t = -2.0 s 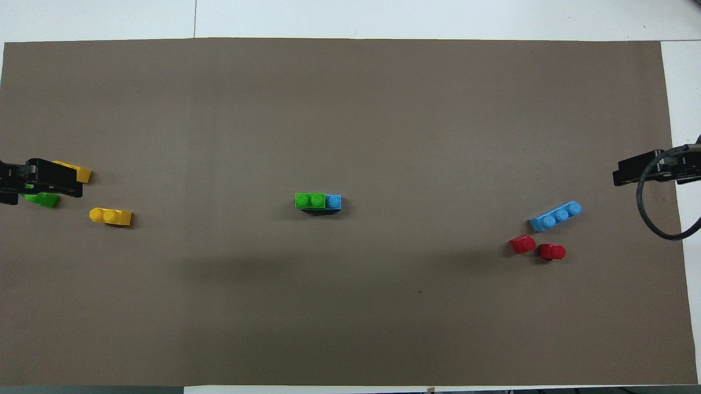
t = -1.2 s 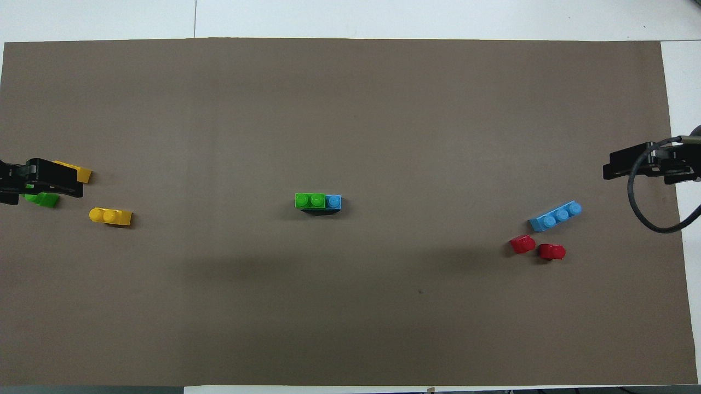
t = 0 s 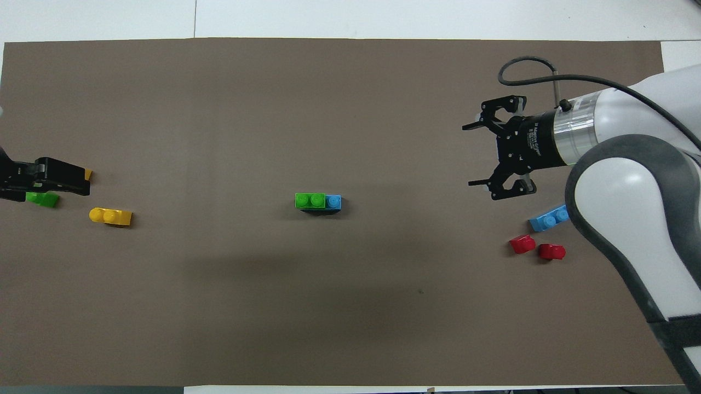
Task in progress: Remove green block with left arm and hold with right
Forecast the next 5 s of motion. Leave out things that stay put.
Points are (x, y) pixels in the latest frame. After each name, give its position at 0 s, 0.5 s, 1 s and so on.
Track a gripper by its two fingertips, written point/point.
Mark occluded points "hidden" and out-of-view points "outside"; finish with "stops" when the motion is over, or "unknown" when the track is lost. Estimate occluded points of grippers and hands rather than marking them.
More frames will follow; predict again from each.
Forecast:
robot's left gripper: (83, 187)/(23, 195) (117, 183)/(61, 204) (178, 184)/(141, 227) (226, 186)/(215, 237) (281, 191)/(281, 237) (295, 189)/(297, 232) (295, 181)/(299, 223) (301, 182)/(305, 223) (308, 181)/(312, 217) (310, 186)/(312, 201) (300, 185)/(302, 200)
robot's right gripper: (436, 180)/(433, 131) (379, 195)/(379, 155) (347, 210)/(347, 173) (339, 215)/(339, 180) (336, 217)/(336, 183) (335, 205)/(335, 191) stops

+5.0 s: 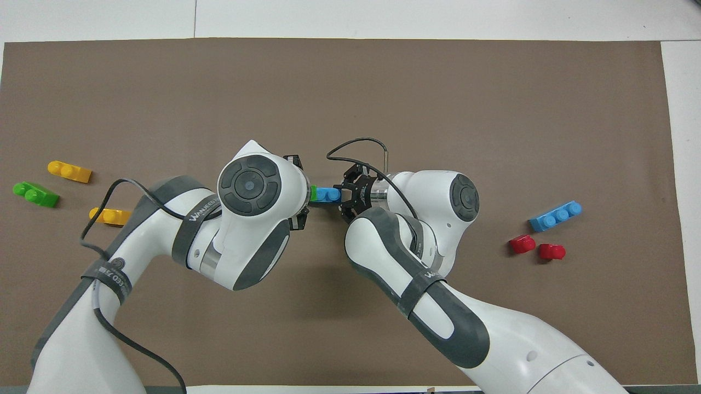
green block: (300, 194) (224, 176) (157, 170) (130, 160) (125, 153) (127, 148) stops
long blue block: (318, 196) (356, 164) (467, 166) (510, 180) (510, 182) stops
robot's left gripper: (300, 185)/(301, 200) (225, 167)/(224, 183) (146, 159)/(141, 174) (129, 152)/(124, 166) (126, 143)/(122, 157) (127, 135)/(120, 158) (129, 124)/(111, 158) (112, 125)/(77, 151) (98, 145)/(49, 157) (76, 164)/(18, 169) (75, 177)/(15, 181)
robot's right gripper: (336, 202)/(337, 188) (373, 171)/(374, 156) (505, 172)/(502, 156) (531, 185)/(528, 170) (526, 185)/(523, 171) (524, 186)/(522, 170) (535, 192)/(528, 152) (567, 193)/(537, 152) (639, 184)/(584, 167) (673, 174)/(613, 169) (692, 170)/(629, 172)

